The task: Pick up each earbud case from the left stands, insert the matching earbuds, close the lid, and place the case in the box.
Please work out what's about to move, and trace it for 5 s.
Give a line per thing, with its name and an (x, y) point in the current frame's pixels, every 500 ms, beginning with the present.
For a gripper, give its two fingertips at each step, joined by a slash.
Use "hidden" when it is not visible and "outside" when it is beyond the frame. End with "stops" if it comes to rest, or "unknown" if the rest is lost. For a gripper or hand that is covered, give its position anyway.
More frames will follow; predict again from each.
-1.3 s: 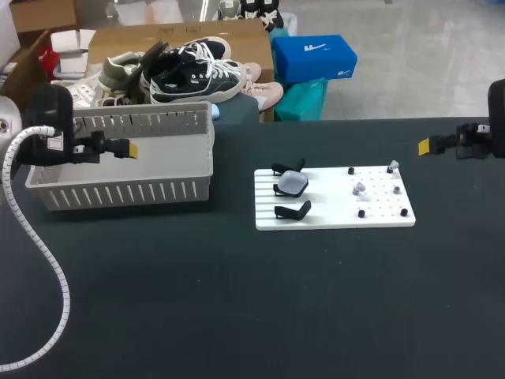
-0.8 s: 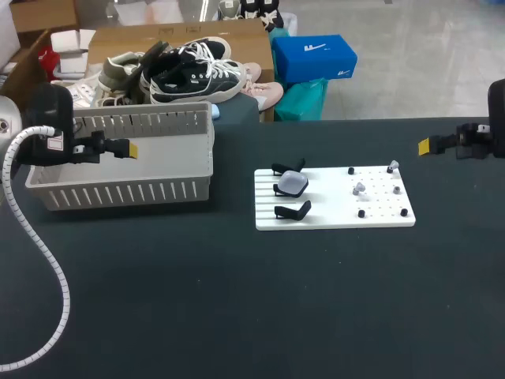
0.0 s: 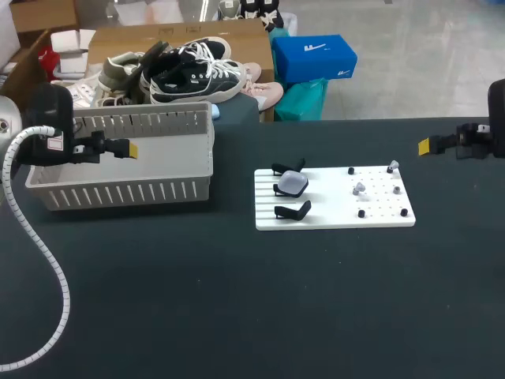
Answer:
robot's left gripper: (98, 158)/(134, 153) (101, 161)/(137, 159) (151, 152)/(178, 169) (211, 152)/(228, 187) (225, 152)/(232, 187) (235, 152)/(238, 185) (243, 153)/(245, 184) (258, 157)/(261, 186) (269, 161)/(273, 189) (272, 162)/(277, 188) (276, 165)/(283, 193)

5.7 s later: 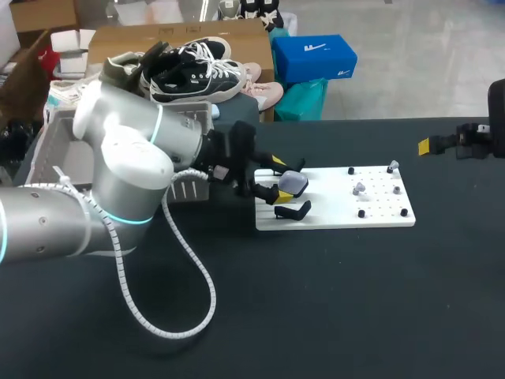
robot's left gripper: (283, 169)/(289, 198) (282, 169)/(287, 197) (284, 171)/(288, 195) (283, 174)/(286, 190) (285, 175)/(286, 190) (286, 175)/(287, 191) (286, 178)/(287, 192) (289, 181)/(290, 193) (289, 180)/(290, 191) (289, 182)/(290, 190) (288, 177)/(289, 185)

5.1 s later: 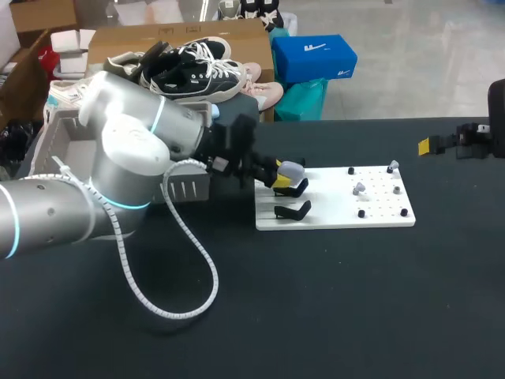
lavender earbud case: (290, 174) (297, 165) (305, 159) (315, 160) (316, 160) (313, 159) (313, 161) (307, 161) (301, 162) (295, 162) (305, 153)
robot's left gripper: (287, 174)/(288, 182) (294, 165)/(295, 174) (303, 158)/(304, 167) (314, 159)/(314, 169) (314, 160)/(314, 169) (312, 160)/(312, 169) (312, 162)/(312, 172) (313, 162)/(312, 171) (308, 163)/(308, 173) (295, 163)/(295, 173) (306, 153)/(306, 163)
robot's right gripper: (422, 150)/(456, 153) (410, 153)/(443, 151) (365, 163)/(396, 157) (335, 167)/(363, 161) (327, 166)/(351, 161) (323, 162)/(347, 158) (324, 153)/(347, 149) (334, 152)/(358, 148) (339, 152)/(364, 149) (349, 154)/(375, 151) (356, 155)/(383, 153)

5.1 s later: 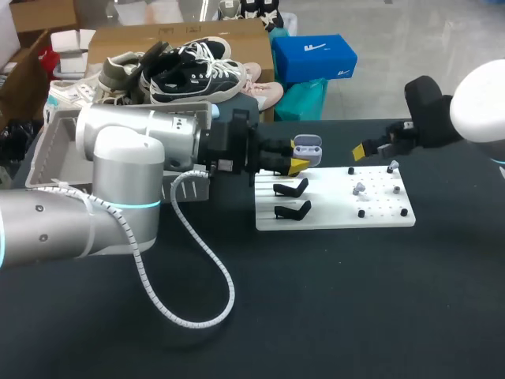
robot's right gripper: (357, 156)/(384, 154) (358, 157)/(385, 155) (378, 153)/(405, 142) (383, 170)/(413, 154) (377, 174)/(408, 158) (381, 174)/(414, 158) (383, 171)/(415, 158) (387, 170)/(409, 162) (388, 170)/(404, 164) (388, 171)/(402, 166) (390, 168)/(400, 165)

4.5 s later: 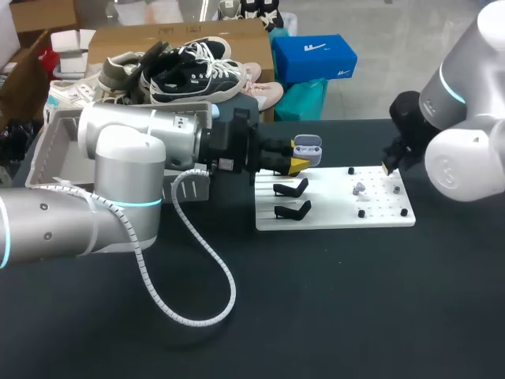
lavender earbud: hidden hidden hidden hidden hidden hidden hidden (408, 151) (397, 142) (376, 136) (347, 137)
robot's right gripper: (388, 171)/(402, 166) (390, 168)/(400, 165) (392, 168)/(397, 166) (389, 160)/(395, 157) (377, 153)/(383, 150) (380, 154)/(385, 151) (383, 155)/(389, 152) (403, 153)/(411, 151) (393, 143)/(401, 145) (369, 137)/(377, 140) (343, 138)/(351, 141)

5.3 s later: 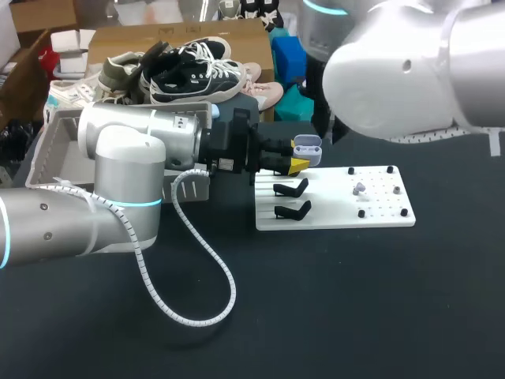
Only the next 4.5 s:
lavender earbud: (329, 138) (313, 140) (309, 140) (311, 142) (311, 144) (311, 145) (311, 146) stops
robot's right gripper: (328, 137)/(336, 140) (314, 137)/(321, 140) (310, 138)/(317, 141) (312, 140)/(319, 143) (312, 143)/(319, 146) (311, 142)/(318, 145) (312, 144)/(319, 147) (310, 145)/(319, 149) (309, 141)/(324, 149) (338, 149)/(358, 158)

